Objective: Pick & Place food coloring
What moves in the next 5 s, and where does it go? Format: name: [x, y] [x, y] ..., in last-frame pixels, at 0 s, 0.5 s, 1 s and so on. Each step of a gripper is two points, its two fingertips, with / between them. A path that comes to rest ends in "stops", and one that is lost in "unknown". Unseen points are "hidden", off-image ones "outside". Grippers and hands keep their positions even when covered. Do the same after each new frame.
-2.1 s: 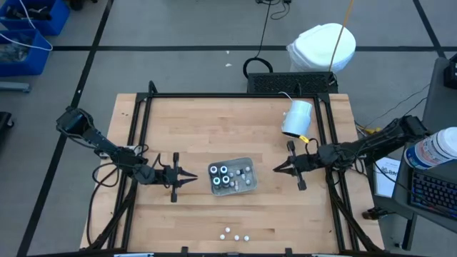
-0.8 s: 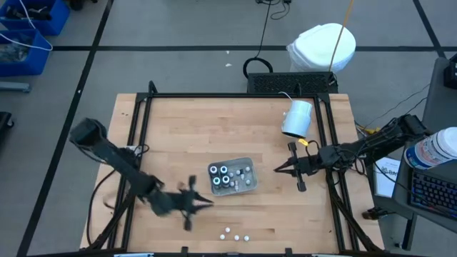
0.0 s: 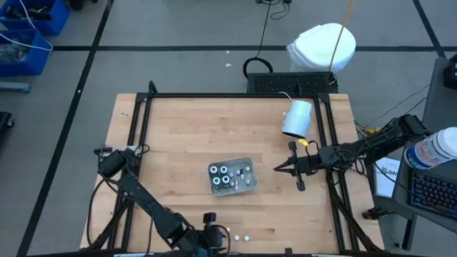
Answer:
robot's left gripper: [227, 238]/[226, 248] [222, 233]/[221, 246] [224, 230]/[223, 243] [226, 230]/[225, 242] [226, 231]/[225, 243] [225, 231]/[224, 244] [225, 234]/[224, 242] [224, 238]/[224, 241] [224, 238]/[224, 241] [241, 208]/[241, 211] [252, 176]/[252, 179]

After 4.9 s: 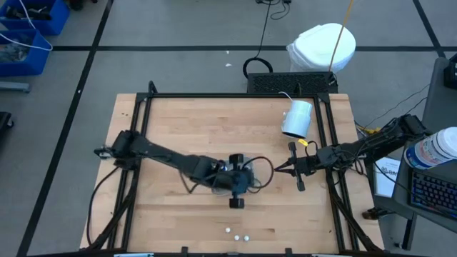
robot's left gripper: [252, 179]/[252, 182] [249, 175]/[248, 178] [247, 175]/[247, 178] [247, 173]/[246, 175] [245, 174]/[244, 176] [244, 172]/[243, 175] [247, 168]/[245, 175] [225, 172]/[224, 176] [207, 177]/[207, 177] [200, 165]/[200, 166] [201, 157]/[201, 157]

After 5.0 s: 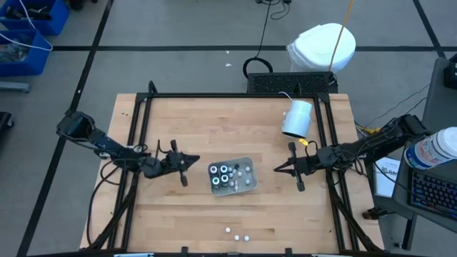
robot's left gripper: [201, 157]/[201, 157] [201, 156]/[201, 158] [201, 156]/[201, 158] [201, 156]/[201, 158] [201, 156]/[201, 158] [201, 154]/[202, 155] [202, 156]/[202, 158] [192, 165]/[192, 167] [187, 161]/[187, 162] stops
robot's right gripper: [274, 170]/[274, 170] [274, 172]/[274, 172] [273, 173]/[273, 173] [274, 181]/[274, 181] [266, 205]/[266, 205] [261, 216]/[261, 216] [259, 239]/[259, 239] [257, 250]/[257, 250] [251, 243]/[251, 243] [254, 248]/[252, 244] [253, 249]/[249, 240]

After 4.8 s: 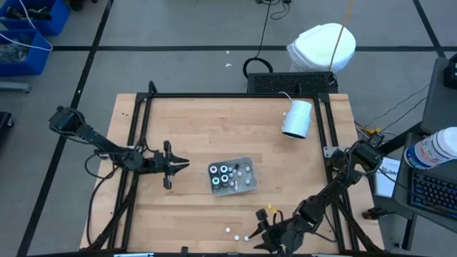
white-capped food coloring bottle: [246, 238] [246, 238] [247, 241] [247, 240] [247, 240] [247, 240] [247, 240] [247, 240] [245, 222] [244, 196] [242, 172]
robot's right gripper: [253, 247]/[249, 238] [246, 245]/[242, 236] [249, 244]/[245, 236] [249, 245]/[245, 237] [248, 246]/[244, 237] [248, 243]/[244, 235] [245, 243]/[243, 238] [246, 243]/[244, 240] [247, 236]/[246, 233] [239, 196]/[238, 193] [238, 174]/[238, 171]

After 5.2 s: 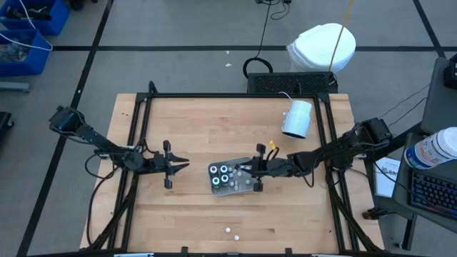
white-capped food coloring bottle: [242, 167] [243, 175] [242, 178] [241, 177] [240, 178] [240, 179] [239, 180] stops
robot's right gripper: [240, 167]/[240, 165] [240, 174]/[240, 171] [239, 179]/[240, 176] [238, 178]/[239, 176] [237, 180]/[238, 178] stops

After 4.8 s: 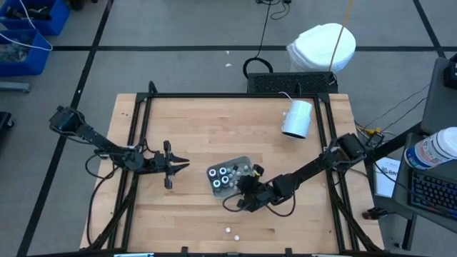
robot's left gripper: [190, 161]/[190, 165] [190, 161]/[190, 164] [190, 161]/[190, 165] [190, 171]/[189, 174] [195, 204]/[194, 205] [205, 203]/[205, 203] [207, 193]/[207, 193] [209, 182]/[209, 183] [210, 176]/[210, 176] [210, 173]/[210, 173] [210, 172]/[210, 172]
robot's right gripper: [237, 184]/[238, 181] [239, 180]/[240, 178] [238, 181]/[240, 176] [238, 177]/[240, 172] [257, 176]/[257, 175] [268, 169]/[268, 169] [261, 171]/[261, 171] [259, 173]/[259, 173] [254, 180]/[254, 180] [254, 184]/[254, 184] [254, 184]/[254, 184]

